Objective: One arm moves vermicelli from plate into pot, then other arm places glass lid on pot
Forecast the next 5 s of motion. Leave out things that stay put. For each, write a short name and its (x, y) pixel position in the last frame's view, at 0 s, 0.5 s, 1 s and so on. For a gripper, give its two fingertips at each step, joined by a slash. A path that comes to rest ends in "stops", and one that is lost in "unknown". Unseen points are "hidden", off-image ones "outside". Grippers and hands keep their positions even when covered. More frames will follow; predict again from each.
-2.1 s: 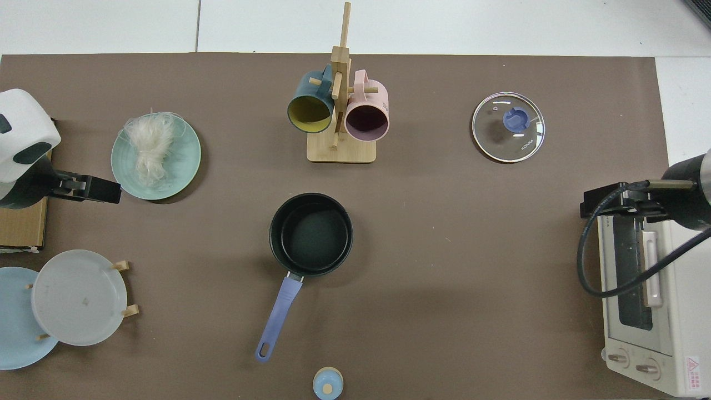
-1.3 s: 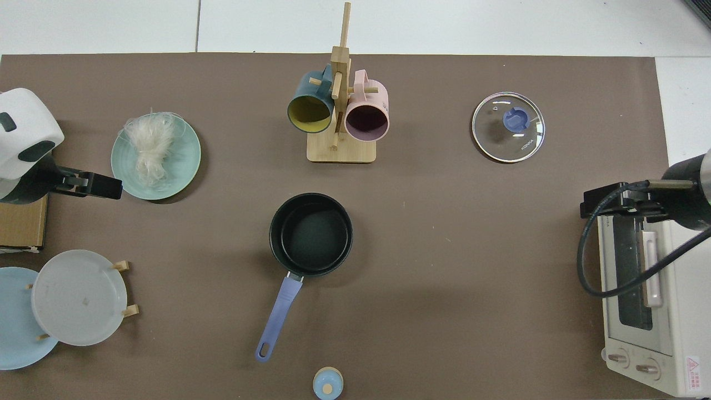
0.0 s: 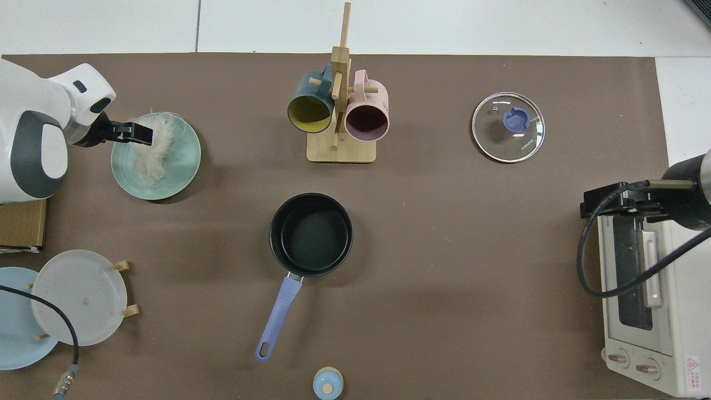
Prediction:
white vermicelli bundle: (151, 146) (151, 146) (151, 146) (149, 146) (147, 144) (180, 160) (254, 196) (307, 229) stops
robot's left gripper: (149, 141)/(105, 139) (164, 138)/(124, 138) (173, 140)/(134, 142) (169, 143)/(146, 145) (166, 138)/(145, 139) (179, 152)/(157, 153) (277, 189)/(255, 194) (323, 225)/(303, 230) (323, 224)/(293, 232) (241, 183)/(195, 186) (163, 166)/(114, 159)

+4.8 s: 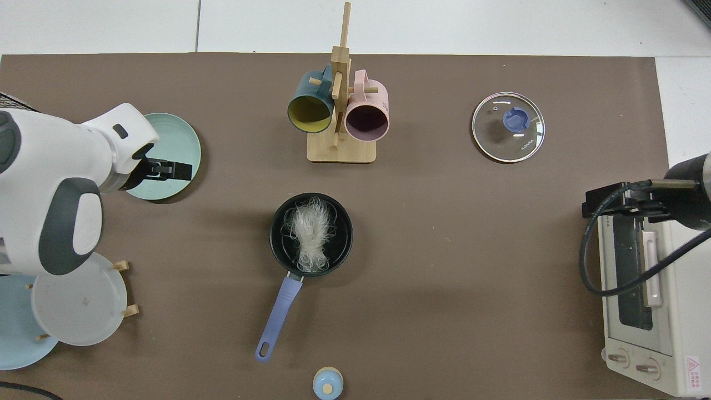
glass lid with blue knob: (508, 128) (508, 128) (508, 128) (508, 128) (508, 128) (508, 128) (508, 128) (508, 128) (509, 127) (398, 192) hidden
robot's left gripper: (187, 174)/(140, 171) (138, 168)/(85, 161) (107, 179)/(46, 177) (105, 183)/(44, 180) (107, 183)/(45, 180) (95, 184)/(32, 182) stops
robot's right gripper: (652, 217)/(589, 212) (660, 197)/(597, 191) (581, 120)/(533, 116) (550, 114)/(509, 111) (543, 116)/(504, 114) (539, 119)/(500, 119) (531, 117)/(498, 117) (528, 117)/(502, 118) (538, 112)/(508, 113) (419, 187)/(385, 182) (333, 228)/(301, 223)

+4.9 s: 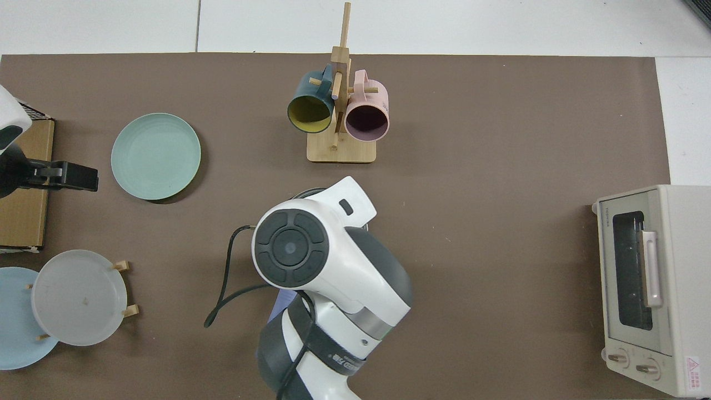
glass lid with blue knob: hidden (316, 221) (312, 225) (312, 228) (311, 231) (311, 236) hidden (311, 236) stops
robot's right gripper: (341, 227)/(308, 222) (330, 217)/(300, 213) (327, 220)/(297, 215) (326, 223)/(296, 219) (327, 227)/(297, 223) (326, 231)/(296, 227) (345, 217)/(300, 208) (454, 178)/(398, 167) (505, 165)/(448, 153) (526, 164)/(469, 152) (551, 163)/(495, 150)

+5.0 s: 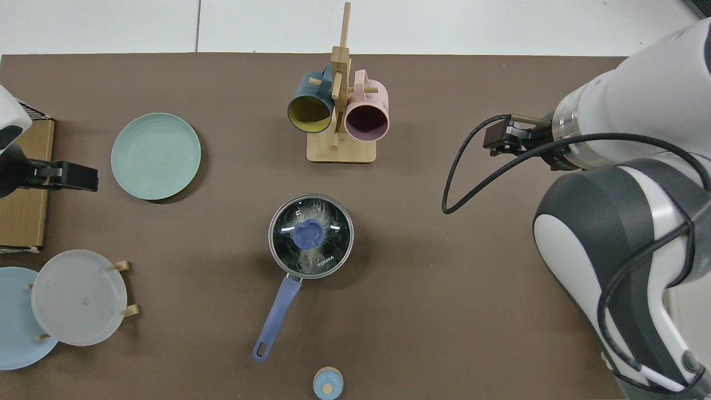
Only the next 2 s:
robot's right gripper: (555, 164)/(498, 151) (619, 162)/(561, 153) (614, 166)/(556, 158) (622, 176)/(563, 168) (626, 176)/(567, 167)

